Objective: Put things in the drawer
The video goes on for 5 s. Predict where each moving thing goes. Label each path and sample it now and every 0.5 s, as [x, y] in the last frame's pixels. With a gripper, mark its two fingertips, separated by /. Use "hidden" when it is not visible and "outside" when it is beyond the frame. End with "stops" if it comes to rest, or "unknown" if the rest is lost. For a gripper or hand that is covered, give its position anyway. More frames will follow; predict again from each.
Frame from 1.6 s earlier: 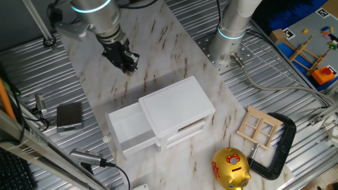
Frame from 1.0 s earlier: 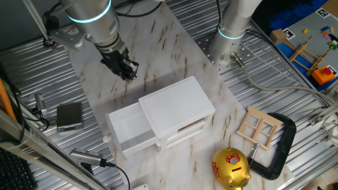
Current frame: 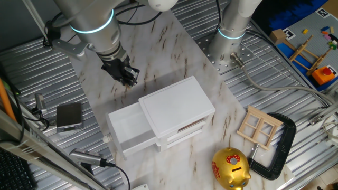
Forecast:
small wooden block: [129, 86] [129, 87] [129, 89] [127, 92] [126, 98] [124, 106] [122, 111] [122, 113] [124, 116] [125, 118] [125, 119]
gripper: [131, 85]/[126, 84] [131, 85]/[125, 84] [131, 86]/[126, 84] [129, 91]/[124, 90] [127, 100]/[122, 98] [124, 106]/[119, 104] [123, 111]/[118, 109] [124, 113]/[119, 112] [125, 117]/[121, 114] [126, 118]/[121, 116] [127, 120]/[122, 117]

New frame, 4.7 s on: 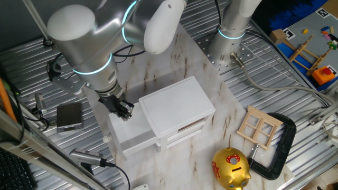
small wooden block: [125, 119] [125, 120] [126, 121] [126, 121] [126, 121] [128, 122] [131, 124] [132, 125] stops
gripper: [126, 118]/[122, 116] [127, 119]/[122, 117] [127, 120]/[122, 117] [126, 120]/[122, 118] [128, 118]/[124, 116] [129, 121]/[125, 118] [131, 123]/[127, 120] [131, 123]/[128, 121] stops

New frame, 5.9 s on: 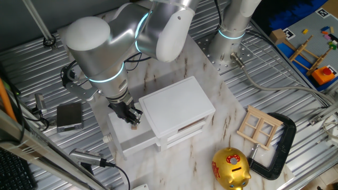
gripper: [136, 125]/[128, 120] [134, 118]/[130, 116] [127, 103]/[127, 103] [126, 89]/[126, 89] [125, 89]/[125, 89] [125, 89]/[125, 89] [125, 89]/[125, 89] [125, 89]/[125, 89] [125, 89]/[125, 89] [125, 89]/[125, 89] [122, 91]/[122, 91]

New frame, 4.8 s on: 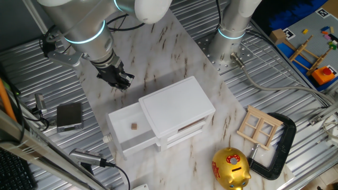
gripper: [123, 90]/[123, 90] [118, 91]/[118, 91] [109, 95]/[109, 95] [104, 97]/[104, 97] [103, 98]/[103, 98] [103, 98]/[103, 98] [105, 98]/[103, 97] [109, 98]/[97, 96] [111, 99]/[96, 95] [107, 99]/[100, 97] [104, 98]/[104, 98]

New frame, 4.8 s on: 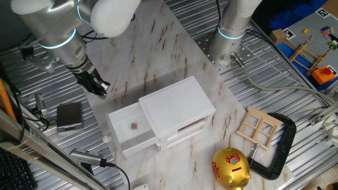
gripper: [104, 98]/[104, 98] [104, 98]/[104, 98] [104, 98]/[104, 98] [104, 98]/[104, 98] [104, 98]/[104, 98] [104, 98]/[104, 98] [103, 98]/[103, 98] [102, 100]/[102, 100] [97, 103]/[97, 103] [93, 105]/[93, 105] [93, 109]/[93, 109]

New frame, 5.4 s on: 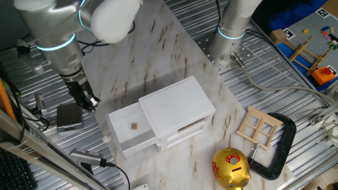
gripper: [93, 114]/[93, 114] [95, 119]/[95, 119] [97, 121]/[97, 121] [99, 120]/[99, 120] [101, 119]/[101, 119] [104, 117]/[104, 117] [105, 115]/[105, 115] [105, 115]/[105, 115] [105, 115]/[105, 115] [103, 114]/[103, 114] [97, 115]/[97, 115]

